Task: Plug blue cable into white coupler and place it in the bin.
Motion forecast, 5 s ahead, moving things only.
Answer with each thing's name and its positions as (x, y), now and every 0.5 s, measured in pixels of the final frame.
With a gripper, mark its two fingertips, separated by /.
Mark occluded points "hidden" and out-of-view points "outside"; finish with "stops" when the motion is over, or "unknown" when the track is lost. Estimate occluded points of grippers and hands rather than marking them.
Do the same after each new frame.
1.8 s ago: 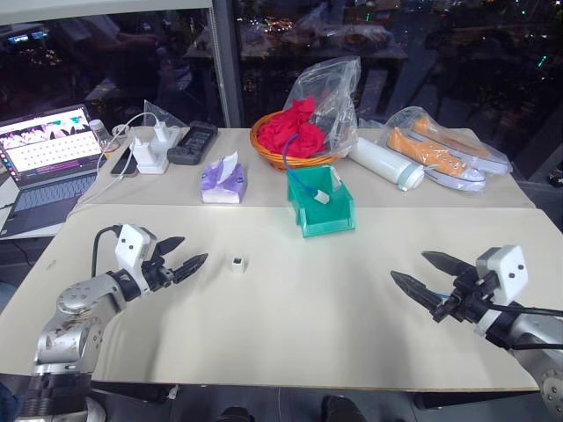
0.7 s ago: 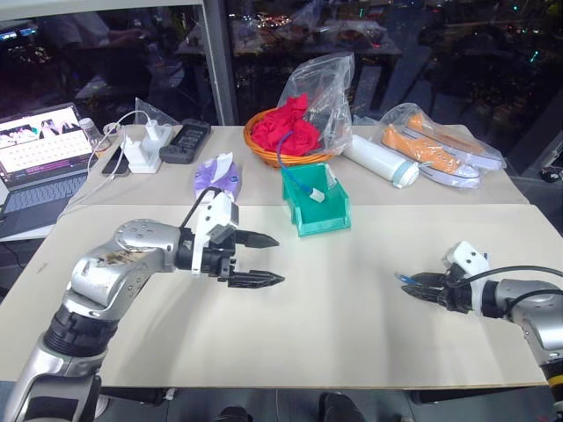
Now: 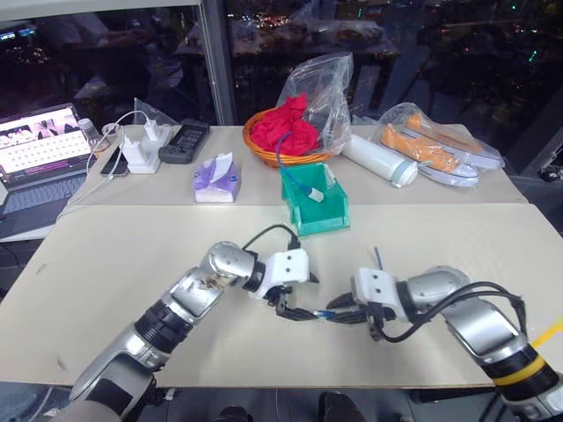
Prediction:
blue network cable: (366, 295) (367, 295) (372, 289) (385, 276) (394, 264) (397, 261) (391, 251) (376, 245) (369, 244) (369, 241) (369, 238)
white coupler: hidden hidden hidden hidden hidden hidden (233, 264) (236, 264) (254, 268) (280, 276) (305, 284)
left gripper: (319, 316)/(319, 281) (322, 321)/(321, 293) (328, 312)/(327, 297) (343, 297)/(342, 286) (355, 286)/(354, 278) (357, 290)/(350, 271) (288, 233)/(264, 214) (239, 231)/(203, 218) (255, 264)/(225, 253) (286, 279)/(267, 267) (318, 293)/(308, 280)
right gripper: (325, 318)/(325, 307) (336, 312)/(344, 282) (343, 302)/(352, 271) (343, 286)/(347, 270) (343, 271)/(343, 266) (351, 273)/(351, 267) (346, 266)/(346, 260) (333, 262)/(333, 256) (329, 265)/(329, 259) stops

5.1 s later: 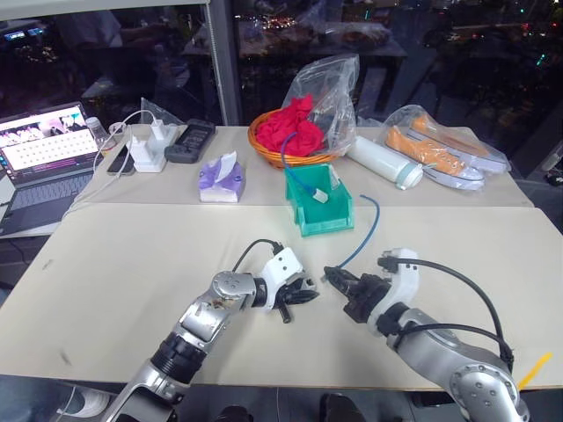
blue network cable: (362, 242) (354, 245) (357, 246) (357, 248) (353, 252) (352, 250) (346, 243) (341, 240) (336, 250) (330, 254) (367, 232)
white coupler: (309, 285) (316, 283) (316, 285) (316, 286) (317, 287) (317, 287) (316, 287) (317, 289) (315, 298) (313, 301) (343, 281)
left gripper: (320, 294)/(311, 281) (327, 294)/(318, 281) (327, 295)/(318, 282) (327, 296)/(318, 282) (327, 296)/(318, 283) (327, 297)/(318, 284) (326, 296)/(318, 283) (326, 297)/(318, 285) (325, 306)/(317, 295) (323, 310)/(315, 299) (322, 329)/(307, 302)
right gripper: (325, 272)/(325, 266) (318, 271)/(318, 266) (322, 269)/(322, 263) (322, 270)/(322, 264) (320, 276)/(320, 270) (320, 277)/(319, 271) (317, 276)/(316, 270) (316, 278)/(315, 271) (314, 288)/(313, 282) (312, 292)/(310, 286) (345, 266)/(344, 260)

